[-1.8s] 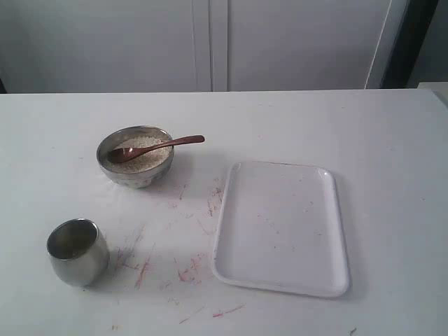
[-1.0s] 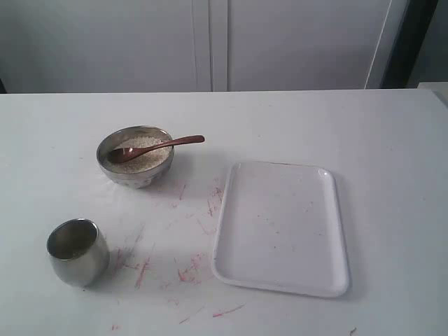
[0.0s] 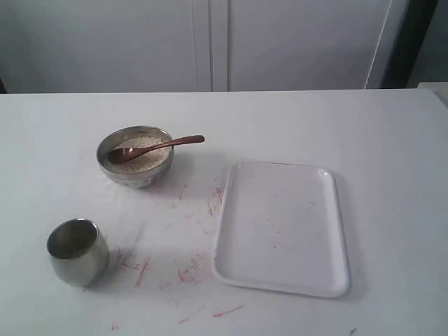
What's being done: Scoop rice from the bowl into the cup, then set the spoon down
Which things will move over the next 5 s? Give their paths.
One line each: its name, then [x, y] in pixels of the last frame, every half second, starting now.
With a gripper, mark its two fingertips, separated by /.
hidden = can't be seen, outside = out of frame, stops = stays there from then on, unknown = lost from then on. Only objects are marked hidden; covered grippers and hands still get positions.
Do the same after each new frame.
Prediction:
robot's right gripper: outside outside outside outside outside outside outside [199, 63]/[199, 63] [188, 110]/[188, 110] [175, 117]/[175, 117] [182, 146]/[182, 146]

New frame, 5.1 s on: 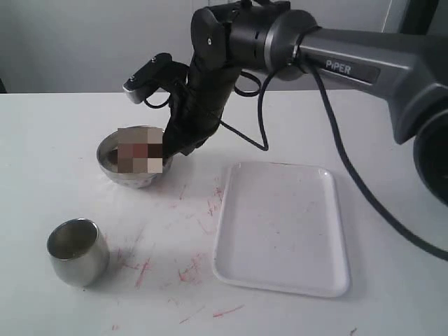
robot's right gripper: [184, 151]/[184, 151] [179, 138]/[179, 138] [187, 134]/[187, 134] [186, 144]/[186, 141] [176, 140]/[177, 114] [181, 158]/[180, 133] [181, 158]/[180, 134] [185, 159]/[185, 135] [202, 155]/[200, 131] [196, 149]/[195, 126] [191, 149]/[190, 133]

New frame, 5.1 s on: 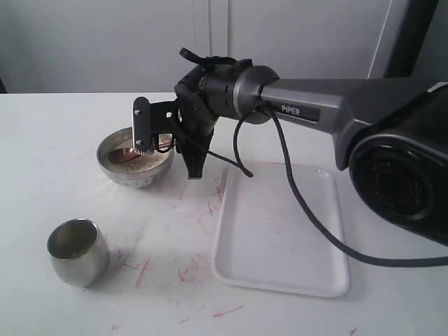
brown wooden spoon: [155, 148] [155, 148] [155, 149] [153, 148] [156, 146] [173, 128] [165, 138] [156, 151] [152, 154] [148, 157] [146, 159]
robot's right gripper: [190, 150]/[189, 133] [189, 150]/[189, 133] [192, 164]/[191, 148] [189, 154]/[189, 144] [189, 150]/[189, 141] [213, 114]/[211, 104] [203, 113]/[200, 103] [199, 133]/[195, 123] [193, 137]/[191, 127] [191, 144]/[188, 134] [185, 149]/[184, 139]

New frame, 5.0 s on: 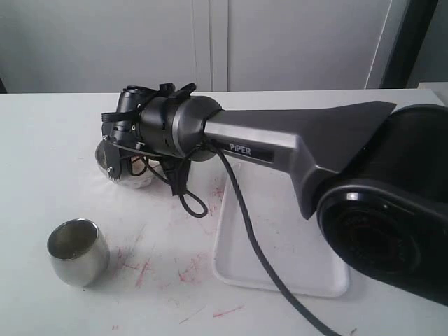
brown wooden spoon: [146, 159] [149, 154] [158, 141] [164, 126] [163, 117] [158, 113] [128, 112] [120, 130] [142, 171] [137, 193] [128, 194]
robot's right gripper: [185, 149]/[184, 139] [196, 148]/[196, 138] [205, 148]/[206, 138] [202, 135]/[204, 125] [206, 127]/[209, 116] [205, 126]/[209, 115] [167, 129]/[169, 116] [182, 129]/[183, 115] [213, 172]/[212, 157] [200, 188]/[199, 173] [188, 184]/[186, 170]

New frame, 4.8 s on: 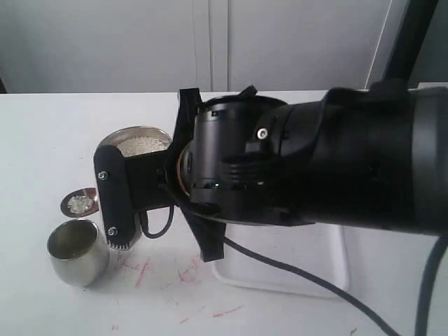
brown wooden spoon: [132, 191] [122, 198] [117, 201] [122, 211] [128, 200] [128, 197] [122, 180] [116, 164] [127, 45] hidden [310, 29]
robot's right gripper: [189, 181]/[188, 167] [174, 176]/[171, 162] [168, 179]/[164, 166] [166, 184]/[161, 172] [162, 171]/[154, 161] [156, 162]/[147, 153] [144, 150]/[133, 142] [154, 138]/[146, 127] [180, 83]/[188, 69] [264, 35]/[283, 27] [300, 71]/[320, 67]

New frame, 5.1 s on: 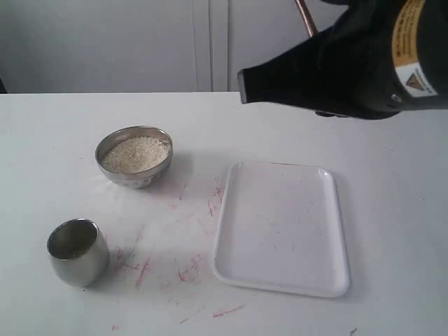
brown wooden spoon: [310, 29] [283, 104] [279, 162] [276, 213] [279, 222] [282, 229] [282, 231] [282, 233] [283, 235] [283, 230] [283, 230]
robot's right gripper: [305, 81]/[325, 78] [292, 160]/[307, 157] [283, 208]/[297, 206] [282, 252]/[294, 248] [294, 262]/[306, 257] [296, 264]/[308, 259] [297, 270]/[308, 265] [298, 275]/[309, 270] [292, 276]/[311, 267] [290, 255]/[296, 252] [257, 134]/[257, 134]

